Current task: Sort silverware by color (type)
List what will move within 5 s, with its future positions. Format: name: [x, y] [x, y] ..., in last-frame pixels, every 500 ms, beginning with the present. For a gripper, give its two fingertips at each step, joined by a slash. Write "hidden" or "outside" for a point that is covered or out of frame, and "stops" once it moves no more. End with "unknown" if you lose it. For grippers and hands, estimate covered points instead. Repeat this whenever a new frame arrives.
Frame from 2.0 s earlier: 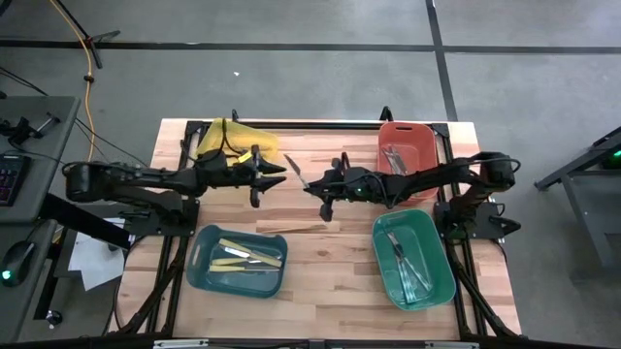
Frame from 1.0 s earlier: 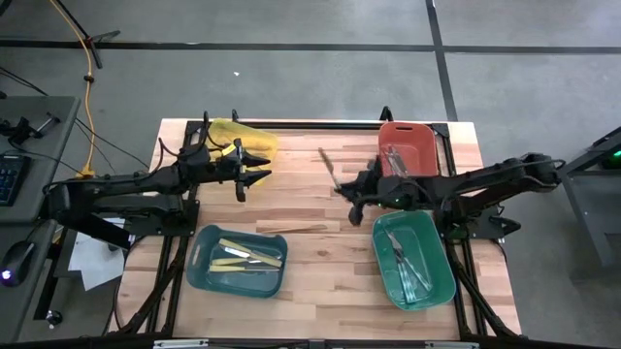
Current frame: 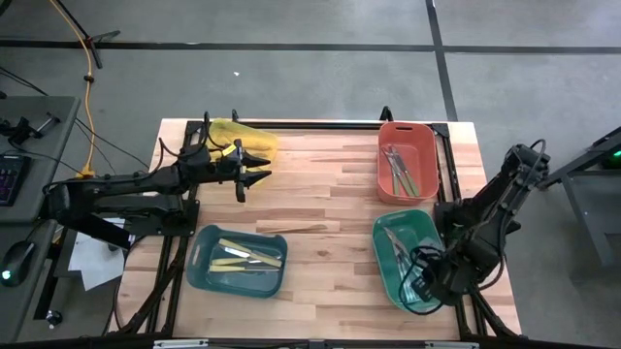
silver knife with teal handle: [408, 268] [405, 260] [411, 262] [413, 260] stops
gold knife: [293, 229] [293, 229] [293, 229] [293, 229] [293, 229] [293, 229] [293, 229] [293, 229] [293, 229] [293, 230] [306, 220]
robot's right gripper: [427, 279]/[428, 279] [419, 280]/[420, 279] [417, 278]/[420, 275] [415, 281]/[418, 278] [410, 281]/[413, 279] [359, 244]/[360, 240] [319, 216]/[321, 208] [306, 235]/[304, 224] [299, 232]/[298, 223] [304, 228]/[304, 227] [311, 218]/[311, 218]

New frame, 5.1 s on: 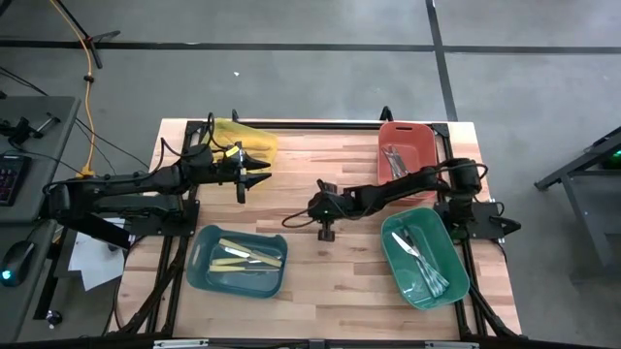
gold knife: [310, 217] [315, 206] [312, 189] [310, 172] [300, 166] [292, 171] [293, 174] [293, 174] [280, 164] [268, 164] [263, 168]
robot's left gripper: [271, 166]/[272, 174] [271, 166]/[272, 174] [271, 169]/[272, 177] [273, 162]/[275, 171] [277, 171]/[275, 181] [287, 167]/[285, 179] [292, 169]/[290, 181] [291, 170]/[291, 171] [282, 161]/[282, 162] [266, 158]/[266, 159] [260, 162]/[260, 163]
robot's right gripper: [312, 216]/[312, 216] [319, 207]/[319, 207] [325, 191]/[325, 191] [322, 177]/[322, 177] [311, 170]/[311, 170] [303, 177]/[303, 177] [303, 180]/[303, 180] [303, 179]/[303, 179] [309, 178]/[312, 171] [327, 186]/[333, 174] [332, 180]/[336, 167]

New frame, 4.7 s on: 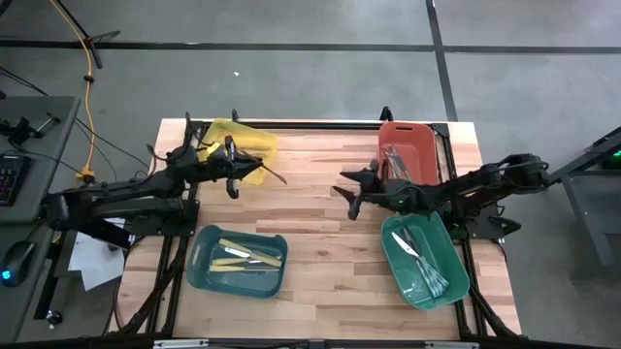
gold knife: [263, 166] [263, 170] [263, 172] [261, 168] [252, 161] [239, 153] [233, 149] [232, 149] [233, 152] stops
robot's left gripper: [263, 160]/[263, 161] [260, 164]/[260, 165] [261, 166]/[261, 167] [261, 165]/[261, 166] [248, 140]/[249, 141] [229, 134]/[230, 135] [239, 130]/[239, 130] [240, 146]/[240, 147] [242, 153]/[243, 155] [241, 149]/[242, 155] [262, 127]/[266, 135]

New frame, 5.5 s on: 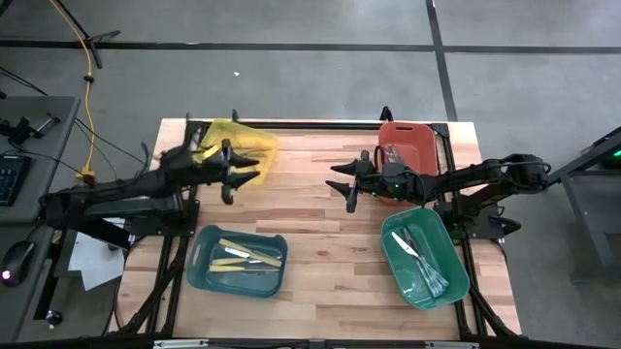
robot's left gripper: [260, 162]/[261, 171] [258, 180]/[257, 190] [257, 197]/[256, 204] [251, 192]/[251, 193] [247, 196]/[247, 196] [248, 199]/[248, 199] [251, 203]/[251, 203] [251, 201]/[251, 201] [251, 200]/[251, 200] [249, 198]/[249, 198] [244, 191]/[244, 191]
robot's right gripper: [326, 180]/[330, 169] [326, 180]/[330, 168] [326, 180]/[330, 168] [326, 181]/[330, 170] [326, 181]/[330, 170] [326, 181]/[330, 170] [326, 182]/[330, 171] [327, 183]/[331, 171] [327, 183]/[331, 171] [331, 181]/[334, 169] [338, 194]/[341, 181]

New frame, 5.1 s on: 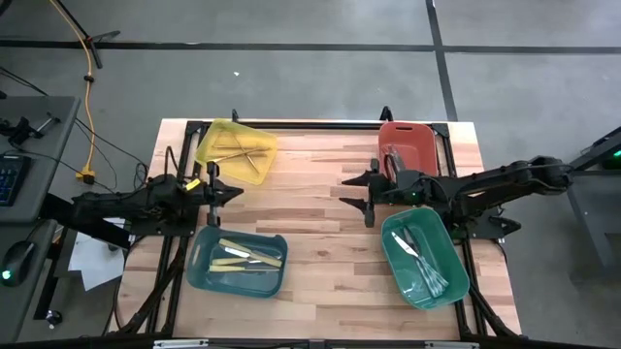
robot's right gripper: [339, 197]/[341, 183] [366, 192]/[369, 179] [384, 192]/[386, 179] [383, 191]/[387, 179] [385, 187]/[385, 186] [383, 193]/[383, 193] [385, 188]/[385, 187] [385, 190]/[385, 190] [386, 186]/[386, 186] [386, 186]/[386, 186] [390, 182]/[390, 182]

